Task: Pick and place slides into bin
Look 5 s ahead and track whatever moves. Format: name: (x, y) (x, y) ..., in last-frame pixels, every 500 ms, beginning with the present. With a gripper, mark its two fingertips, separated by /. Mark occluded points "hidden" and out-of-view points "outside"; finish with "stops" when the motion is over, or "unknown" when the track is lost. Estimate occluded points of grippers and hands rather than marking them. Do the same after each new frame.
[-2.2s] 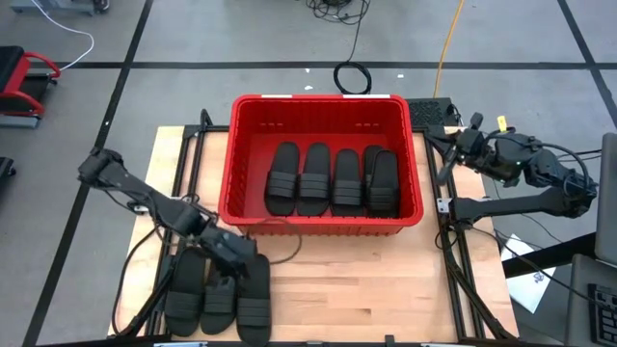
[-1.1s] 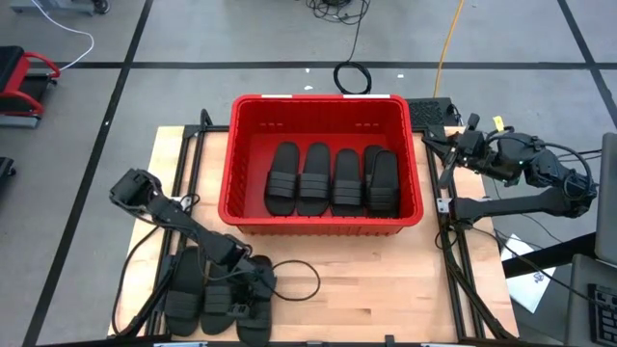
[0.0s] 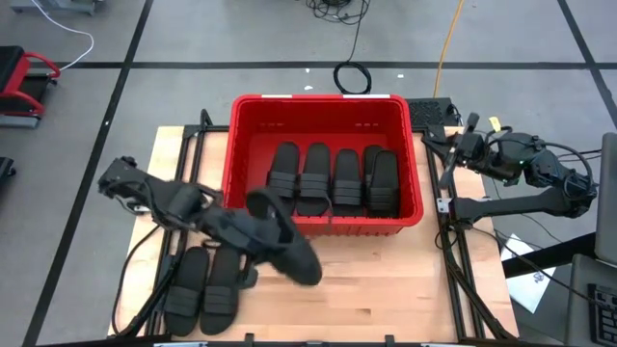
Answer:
black slide sandal: (284, 237) (267, 131) (297, 133) (327, 134) (342, 140) (325, 151) (317, 161) (325, 166) (328, 172) (325, 176) (325, 179)
robot's left gripper: (285, 262)/(285, 262) (276, 157)/(276, 157) (290, 106)/(290, 106) (327, 140)/(327, 140) (342, 147)/(342, 147) (319, 167)/(319, 167) (319, 175)/(319, 175) (324, 184)/(324, 184) (328, 184)/(328, 184) (324, 192)/(324, 192) (324, 194)/(324, 195)
robot's right gripper: (421, 140)/(421, 140) (424, 132)/(424, 132) (429, 124)/(429, 124) (423, 128)/(423, 128) (415, 135)/(415, 135) (415, 135)/(415, 135) (415, 135)/(415, 135) stops

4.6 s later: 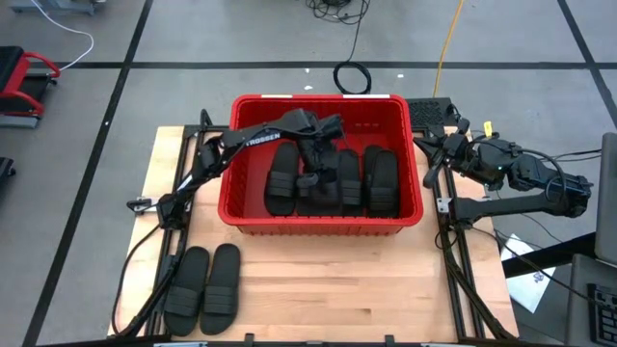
robot's left gripper: (325, 193)/(324, 194) (325, 193)/(324, 195) (328, 184)/(324, 195) (323, 143)/(320, 157) (286, 150)/(286, 150) (264, 170)/(264, 170) (255, 147)/(255, 147) (254, 139)/(254, 139) (255, 139)/(255, 139) (255, 139)/(255, 140) (256, 145)/(256, 145)
robot's right gripper: (413, 140)/(413, 140) (413, 140)/(413, 140) (413, 140)/(413, 140) (413, 142)/(413, 142) (408, 142)/(408, 142) (396, 129)/(396, 129) (372, 128)/(372, 128) (359, 119)/(359, 119) (340, 138)/(340, 136) (336, 175)/(332, 168) (330, 180)/(328, 173)

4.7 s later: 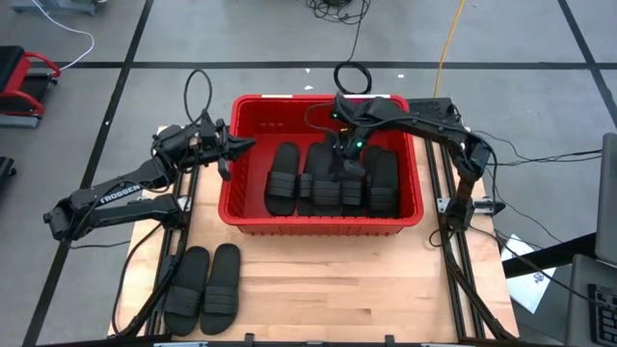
black slide sandal: (326, 179) (330, 180) (335, 180) (339, 180) (345, 180) (350, 180) stops
robot's left gripper: (255, 141)/(255, 141) (256, 147)/(256, 148) (256, 149)/(256, 149) (256, 149)/(256, 149) (256, 149)/(256, 149) (256, 146)/(256, 147) (256, 145)/(256, 146) (257, 147)/(257, 148) (252, 143)/(252, 143) (230, 139)/(230, 139) (229, 142)/(229, 142)
robot's right gripper: (333, 180)/(330, 172) (329, 187)/(328, 180) (328, 197)/(327, 193) (340, 190)/(340, 190) (354, 188)/(354, 188) (354, 195)/(354, 195) (353, 196)/(352, 194) (350, 191)/(349, 184) (333, 135)/(332, 131) (347, 139)/(347, 139) (392, 149)/(392, 149)

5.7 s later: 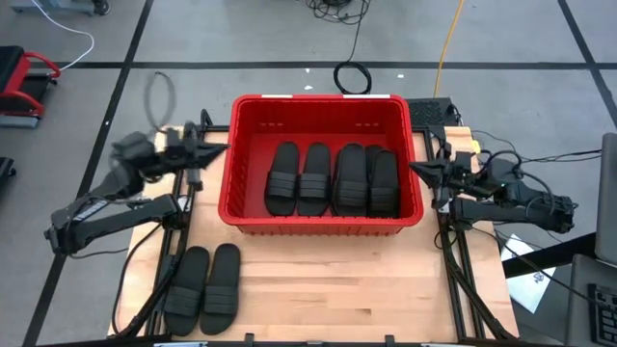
black slide sandal: (221, 288) (221, 288) (221, 288) (221, 288) (221, 288) (221, 288) (223, 298) (226, 306) (237, 267) (244, 190) (234, 162)
robot's left gripper: (228, 146)/(228, 146) (208, 172)/(208, 172) (211, 213)/(206, 221) (226, 262)/(219, 270) (222, 291)/(214, 303) (227, 284)/(222, 298) (227, 308)/(220, 319) (224, 324)/(224, 324) (227, 296)/(227, 296) (253, 186)/(253, 186) (230, 164)/(230, 164)

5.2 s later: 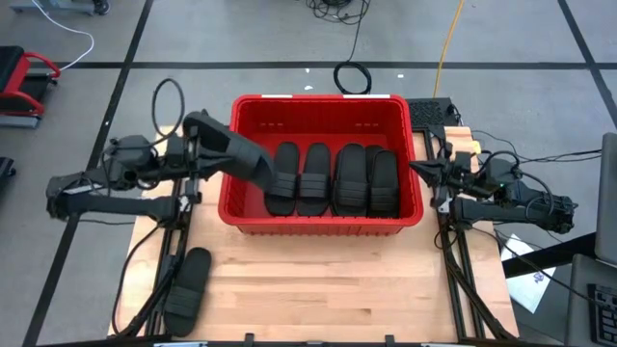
black slide sandal: (229, 150) (263, 130) (287, 132) (307, 148) (326, 164) (315, 169) (311, 173) (310, 174) (312, 166) (312, 160) (312, 161)
robot's left gripper: (235, 157)/(235, 157) (260, 129)/(260, 129) (286, 134)/(286, 134) (319, 148)/(319, 148) (328, 158)/(328, 158) (316, 173)/(316, 173) (316, 182)/(316, 182) (320, 175)/(318, 180) (321, 164)/(316, 175) (316, 148)/(313, 155) (316, 160)/(314, 166)

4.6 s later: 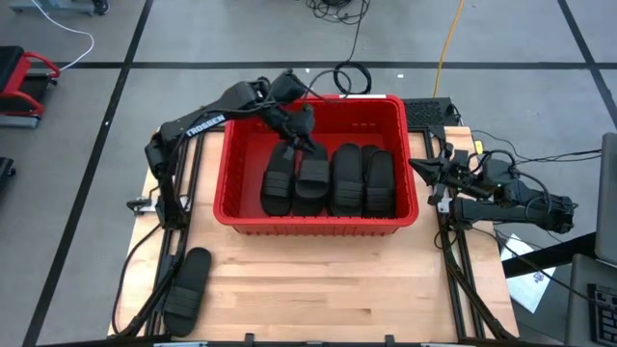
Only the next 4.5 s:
black slide sandal: (312, 159) (312, 161) (312, 161) (312, 163) (312, 171) (311, 174) (312, 175) (313, 178) stops
robot's left gripper: (314, 150)/(313, 152) (317, 160)/(314, 168) (316, 152)/(312, 165) (315, 162)/(312, 171) (315, 173)/(312, 181) (313, 177)/(313, 177) (314, 181)/(314, 181) (314, 186)/(314, 186) (313, 196)/(312, 197) (314, 189)/(312, 195)

